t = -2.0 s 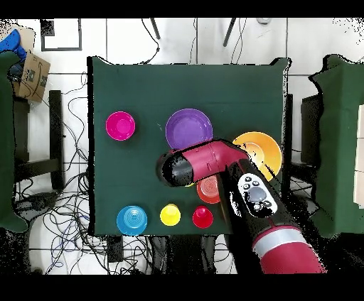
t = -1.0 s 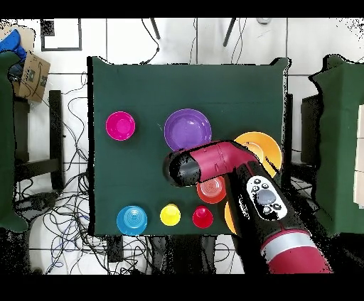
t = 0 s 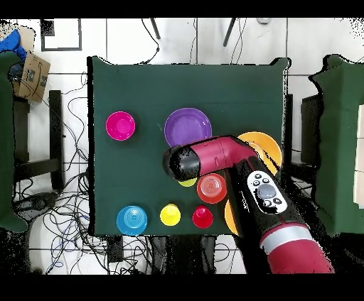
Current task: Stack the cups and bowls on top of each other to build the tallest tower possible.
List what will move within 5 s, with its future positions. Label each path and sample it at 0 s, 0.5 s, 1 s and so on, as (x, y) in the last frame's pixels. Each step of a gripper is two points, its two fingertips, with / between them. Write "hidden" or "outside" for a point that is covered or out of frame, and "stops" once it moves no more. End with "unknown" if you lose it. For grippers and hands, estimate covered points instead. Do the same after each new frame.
gripper: (180, 154)/(192, 153) (181, 159)/(192, 159) (179, 159)/(190, 159) (180, 160)/(191, 160) (181, 165)/(191, 165) (181, 164)/(192, 165) (182, 159)/(193, 160) stops

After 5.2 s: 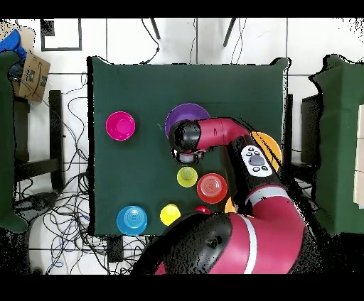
gripper: (183, 157)/(193, 157) (185, 154)/(195, 155) (186, 156)/(197, 157) (173, 151)/(185, 151) (161, 149)/(172, 148) (156, 154)/(167, 153) (151, 157)/(162, 156) (148, 153)/(159, 153) (147, 149)/(158, 150) (150, 147)/(160, 147) (145, 143)/(156, 144)

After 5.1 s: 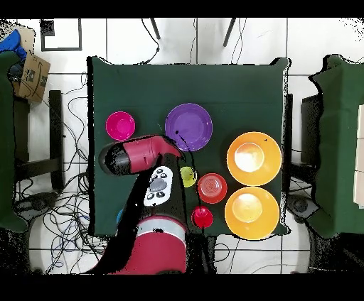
gripper: (145, 143)/(156, 144) (139, 139)/(150, 141) (132, 128)/(143, 130) (131, 131)/(142, 133) (136, 135)/(146, 136) (135, 134)/(145, 135) (133, 131)/(143, 134) (132, 130)/(142, 133) (128, 132)/(138, 134) (125, 133)/(135, 135) (123, 129)/(134, 131)

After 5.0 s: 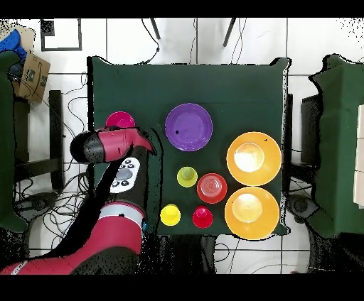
small pink bowl: (121, 126) (121, 126) (121, 127) (121, 127) (122, 128) (121, 124) (122, 125) (133, 122) hidden hidden (186, 94)
gripper: (123, 129)/(133, 131) (125, 129)/(135, 131) (128, 132)/(138, 134) (128, 132)/(138, 133) (133, 131)/(136, 132) (131, 125)/(131, 125) (132, 127)/(132, 127) (141, 126)/(141, 126) (161, 123)/(161, 123) (180, 106)/(180, 106) (204, 100)/(204, 100)

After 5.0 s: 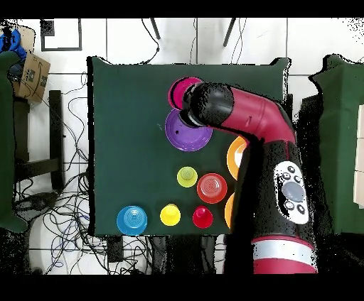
small pink bowl: (185, 94) (190, 94) (184, 93) (183, 96) (185, 98) (186, 99) (185, 101) (183, 104) (181, 105) (181, 107) (181, 112)
gripper: (206, 99)/(206, 99) (205, 98)/(205, 98) (198, 98)/(198, 98) (199, 101)/(199, 101) (201, 102)/(201, 102) (200, 102)/(200, 102) (198, 105)/(198, 105) (196, 108)/(196, 108) (194, 108)/(194, 108) (195, 111)/(195, 111) (195, 116)/(195, 116)

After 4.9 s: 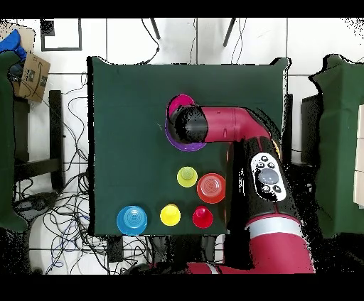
small pink bowl: (181, 110) (181, 117) (180, 123) (180, 125) (180, 124) (181, 122) (181, 122) (187, 123) stops
gripper: (195, 112)/(195, 112) (194, 120)/(194, 120) (192, 126)/(192, 126) (193, 127)/(193, 127) (194, 125)/(194, 125) (194, 124)/(194, 124) (194, 124)/(194, 124) (189, 121)/(200, 123) (190, 122)/(201, 124) (192, 123)/(204, 125) (201, 119)/(212, 123)

